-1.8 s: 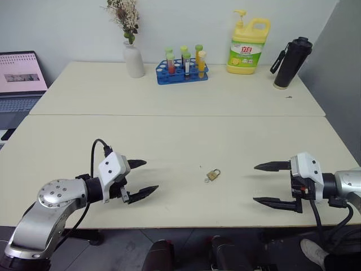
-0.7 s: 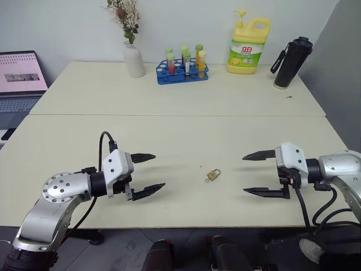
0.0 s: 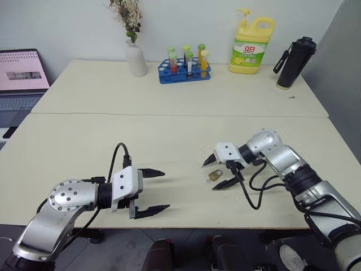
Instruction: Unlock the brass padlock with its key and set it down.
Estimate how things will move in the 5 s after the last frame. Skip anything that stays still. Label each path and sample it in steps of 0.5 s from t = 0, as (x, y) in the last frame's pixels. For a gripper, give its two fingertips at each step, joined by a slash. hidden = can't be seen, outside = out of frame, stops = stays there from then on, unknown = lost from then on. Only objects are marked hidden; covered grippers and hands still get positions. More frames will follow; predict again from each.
brass padlock: (215, 175) (213, 175) (213, 173) (222, 161) (229, 147) (222, 137) (215, 136) stops
small silver key: (209, 181) (208, 180) (206, 176) (214, 163) (221, 147) (213, 137) (206, 137) stops
left gripper: (165, 174)/(170, 205) (164, 174)/(169, 206) (165, 169)/(171, 199) (168, 155)/(179, 181) (184, 143)/(194, 166) (196, 135)/(206, 157) (201, 125)/(212, 146) (208, 134)/(209, 137) (204, 133)/(208, 142) (201, 131)/(207, 143) (203, 131)/(207, 139)
right gripper: (202, 165)/(212, 189) (205, 167)/(215, 189) (207, 168)/(213, 181) (219, 158)/(219, 166) (226, 143)/(225, 151) (219, 132)/(218, 142) (212, 130)/(212, 141) stops

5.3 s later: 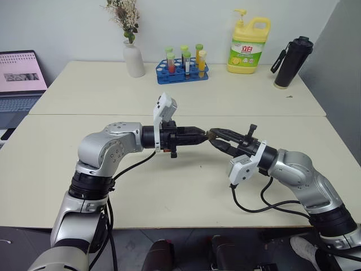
left gripper: (205, 133)/(208, 138) (205, 134)/(207, 139) (202, 134)/(205, 142) (200, 134)/(204, 143) (204, 136)/(206, 140) (205, 137)/(206, 138) (207, 134)/(207, 136) (208, 131)/(208, 134) (199, 128)/(204, 137) (205, 127)/(209, 138) (210, 130)/(213, 138)

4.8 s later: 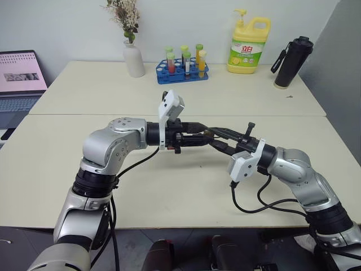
brass padlock: (212, 134) (213, 134) (213, 135) (210, 139) (208, 145) (208, 148) (209, 152) (207, 155) (205, 158) (205, 161) (203, 162)
left gripper: (208, 128)/(213, 139) (212, 133)/(214, 137) (211, 133)/(212, 137) (208, 138)/(209, 141) (207, 143)/(208, 147) (206, 146)/(209, 150) (207, 150)/(209, 155) (207, 152)/(208, 157) (205, 155)/(207, 159) (205, 158)/(208, 161) (204, 154)/(209, 162)
right gripper: (208, 128)/(208, 141) (208, 128)/(208, 142) (213, 129)/(210, 143) (218, 147)/(217, 154) (216, 144)/(216, 147) (214, 145)/(214, 147) (213, 151)/(213, 153) (218, 156)/(217, 167) (225, 161)/(222, 182) (231, 164)/(226, 193) (231, 159)/(224, 187)

